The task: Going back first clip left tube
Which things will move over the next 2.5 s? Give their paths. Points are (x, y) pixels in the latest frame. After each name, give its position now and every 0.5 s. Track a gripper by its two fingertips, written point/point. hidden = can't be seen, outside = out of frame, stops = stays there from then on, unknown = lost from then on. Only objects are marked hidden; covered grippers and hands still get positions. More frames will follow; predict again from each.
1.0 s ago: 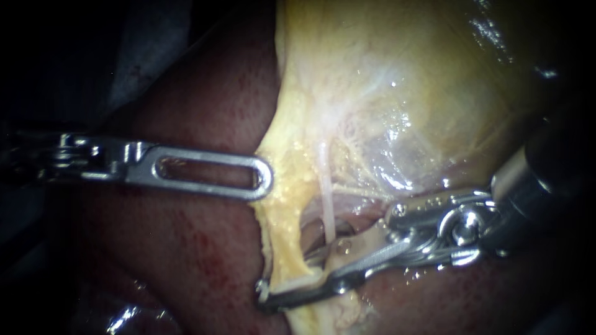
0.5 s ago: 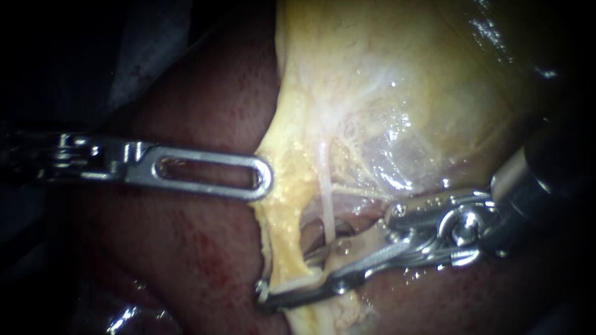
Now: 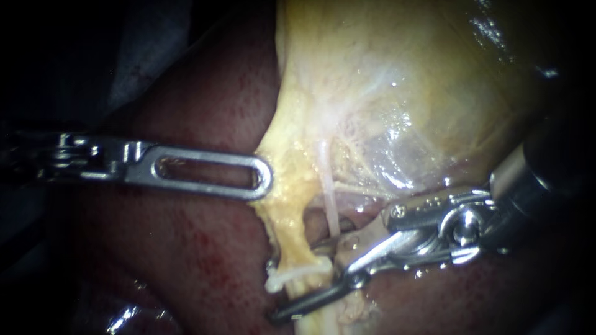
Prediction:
white surgical clip: (297, 274) (298, 274) (297, 276) (297, 276) (302, 282) (310, 292)
yellow tissue tube (cystic duct): (293, 237) (294, 237) (293, 238) (292, 238) (298, 242) (312, 248)
left gripper: (272, 178)/(268, 174) (271, 178)/(268, 175) (270, 179)/(267, 175) (270, 180)/(266, 176) (280, 188)/(276, 184) (303, 202)/(299, 197)
right gripper: (273, 318)/(270, 265) (294, 298)/(299, 245) (337, 275)/(330, 218) (386, 243)/(372, 186) (412, 229)/(397, 169) (416, 229)/(402, 167)

